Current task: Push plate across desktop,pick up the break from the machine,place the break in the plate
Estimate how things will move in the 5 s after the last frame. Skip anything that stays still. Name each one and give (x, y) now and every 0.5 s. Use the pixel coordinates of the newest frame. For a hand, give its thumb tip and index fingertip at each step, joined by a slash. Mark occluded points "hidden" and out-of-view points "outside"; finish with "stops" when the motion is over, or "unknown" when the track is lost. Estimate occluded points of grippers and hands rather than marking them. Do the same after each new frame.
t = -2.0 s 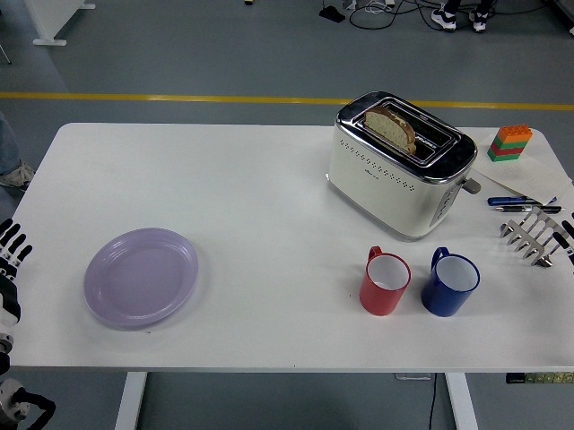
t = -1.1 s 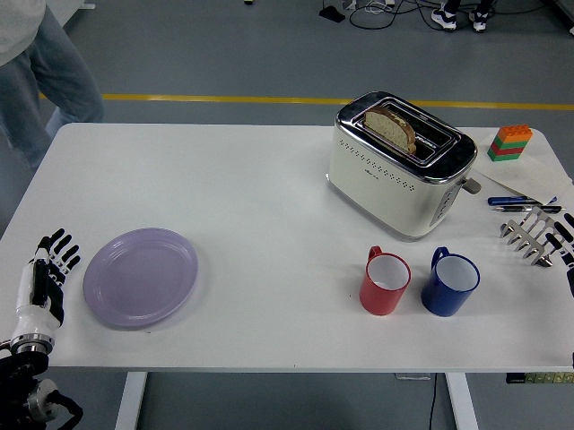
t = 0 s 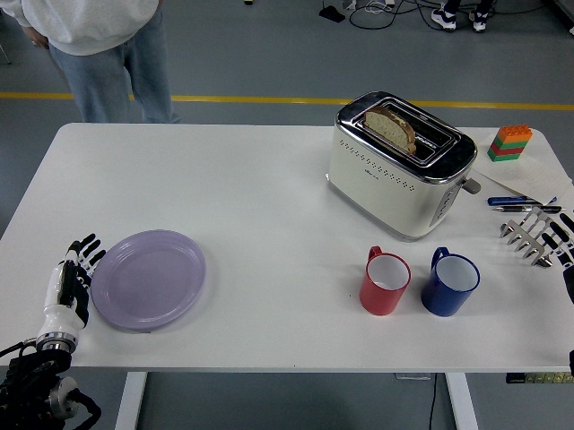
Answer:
purple plate: (148, 279) (172, 283) (191, 287) (208, 289) (224, 292) (231, 295) (243, 295) (257, 294) (270, 294) (276, 296) (278, 296)
left robot hand: (77, 241)/(94, 235) (107, 238)/(124, 232) (125, 239)/(143, 233) (143, 239)/(161, 233) (156, 240)/(176, 234) (158, 244)/(178, 236) (167, 242)/(189, 235) (181, 238)/(203, 232) (195, 235)/(218, 230) (202, 231)/(224, 226) (204, 231)/(226, 226)
right robot hand: (572, 219)/(570, 209) (572, 216)/(570, 208) (570, 209)/(558, 211) (569, 207)/(555, 211) (566, 206)/(552, 211) (563, 207)/(550, 212) (556, 208)/(545, 213) (550, 208)/(542, 213) (546, 208)/(539, 212) stops

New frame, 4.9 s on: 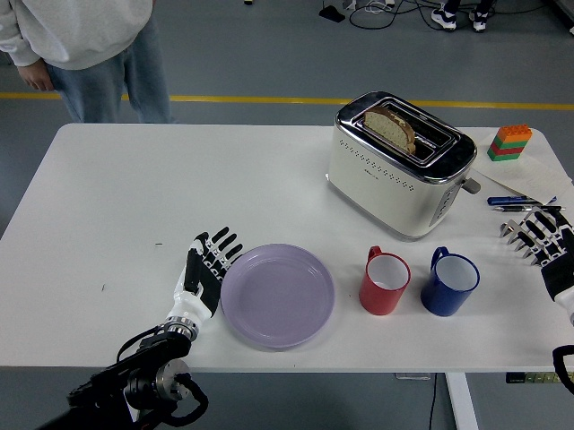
left robot hand: (205, 233)/(228, 228) (199, 223)/(221, 217) (153, 210)/(176, 203) (128, 209)/(155, 199) (123, 209)/(149, 199) (122, 209)/(150, 200) (123, 209)/(151, 200) (125, 206)/(153, 198) stops
right robot hand: (545, 209)/(535, 212) (554, 202)/(541, 208) outside (522, 119)/(543, 86) (450, 108)/(476, 54) (388, 111)/(406, 46) (368, 129)/(382, 78) (381, 132)/(393, 91) (387, 133)/(397, 101) (389, 130)/(397, 102) (391, 127)/(397, 100)

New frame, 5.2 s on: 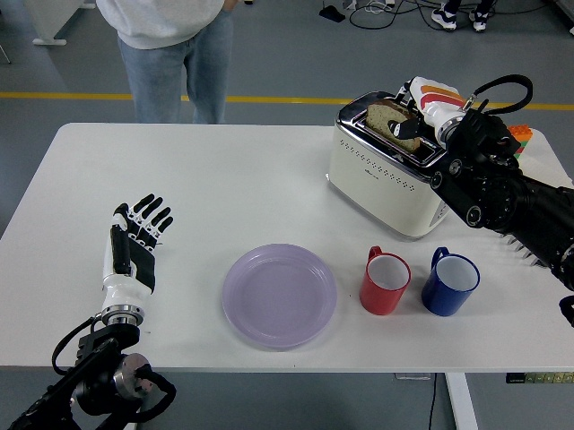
slice of bread: (391, 138) (386, 119) (380, 71) (341, 118) (301, 190) (282, 249) (274, 274) (268, 281) (269, 283) (273, 275) (278, 265)
left robot hand: (125, 204)/(152, 195) (123, 205)/(151, 196) (122, 208)/(150, 199) (121, 213)/(148, 204) (89, 217)/(117, 206) (35, 218)/(63, 205) (13, 220)/(41, 205) (16, 222)/(44, 207) (16, 222)/(45, 208) (19, 224)/(47, 210) (22, 227)/(50, 213)
right robot hand: (390, 125)/(395, 99) (374, 98)/(378, 75) (378, 49)/(386, 24) (352, 92)/(363, 71) (316, 161)/(328, 143) (295, 219)/(306, 203) (284, 245)/(294, 228) (276, 252)/(285, 235) (275, 257)/(281, 238) (277, 251)/(278, 233) (280, 238)/(276, 221)

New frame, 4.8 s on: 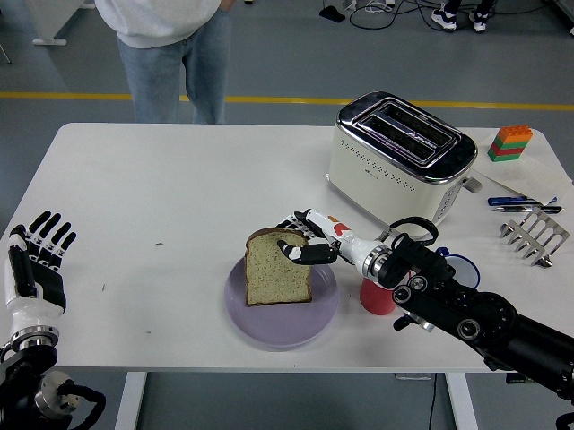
left robot hand: (22, 226)/(49, 212) (23, 227)/(51, 214) (22, 226)/(51, 213) (19, 221)/(48, 208) (21, 203)/(51, 191) (36, 188)/(68, 178) (48, 178)/(81, 168) (31, 168)/(66, 158) (34, 164)/(69, 153) (37, 162)/(72, 152) (40, 164)/(75, 154)
right robot hand: (278, 243)/(276, 228) (282, 229)/(275, 209) (281, 199)/(275, 175) (322, 144)/(316, 120) (479, 142)/(471, 124) (572, 162)/(564, 151) (572, 191)/(564, 188) (572, 187)/(560, 187) stops

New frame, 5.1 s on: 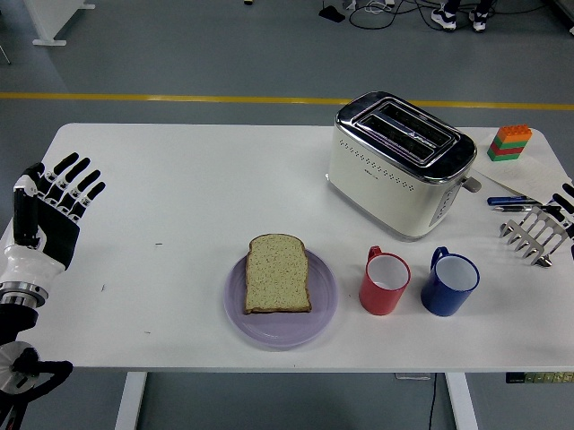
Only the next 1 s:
left robot hand: (41, 165)/(76, 154) (59, 168)/(95, 165) (60, 159)/(93, 158)

